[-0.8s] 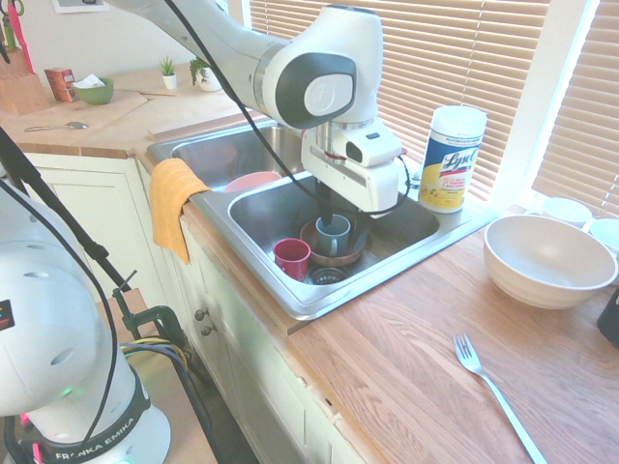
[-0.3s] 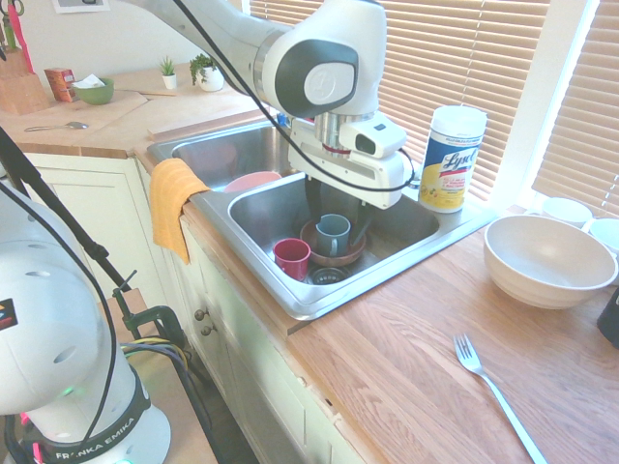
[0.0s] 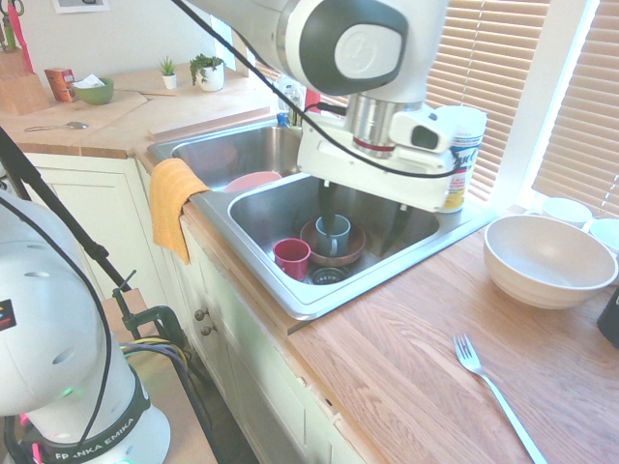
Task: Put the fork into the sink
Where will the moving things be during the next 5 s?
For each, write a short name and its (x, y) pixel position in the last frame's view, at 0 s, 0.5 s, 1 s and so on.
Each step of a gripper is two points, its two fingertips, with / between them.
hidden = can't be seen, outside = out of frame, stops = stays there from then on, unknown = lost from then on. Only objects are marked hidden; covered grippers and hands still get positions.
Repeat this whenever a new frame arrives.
silver fork: (497, 395) (497, 395) (497, 395) (497, 395) (498, 396) (499, 396) (496, 398) (468, 354) (379, 260) (333, 225) (341, 239)
gripper: (383, 250)/(335, 232) (472, 309)/(411, 305) (524, 375)/(464, 374) (518, 386)/(460, 385) (511, 387)/(460, 386) (504, 380)/(473, 378) (496, 381)/(483, 379) (488, 362)/(488, 362) (373, 240)/(373, 240) (344, 201)/(344, 201) (354, 228)/(354, 228)

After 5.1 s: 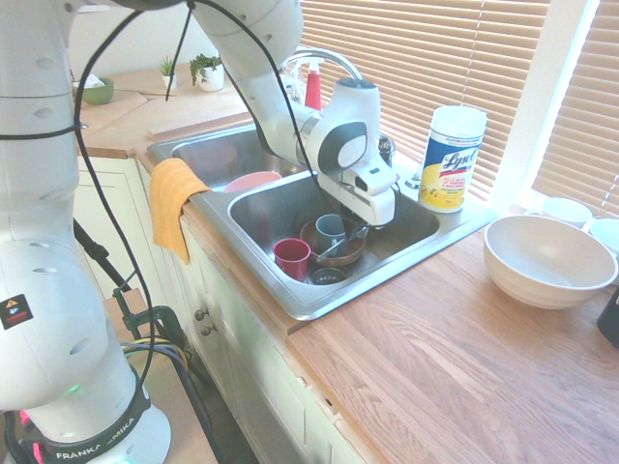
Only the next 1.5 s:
silver fork: (343, 243) (339, 269) (346, 273) (350, 275)
gripper: (353, 238)/(353, 238) (348, 263)/(348, 263) (347, 270)/(346, 269) (359, 258)/(350, 251)

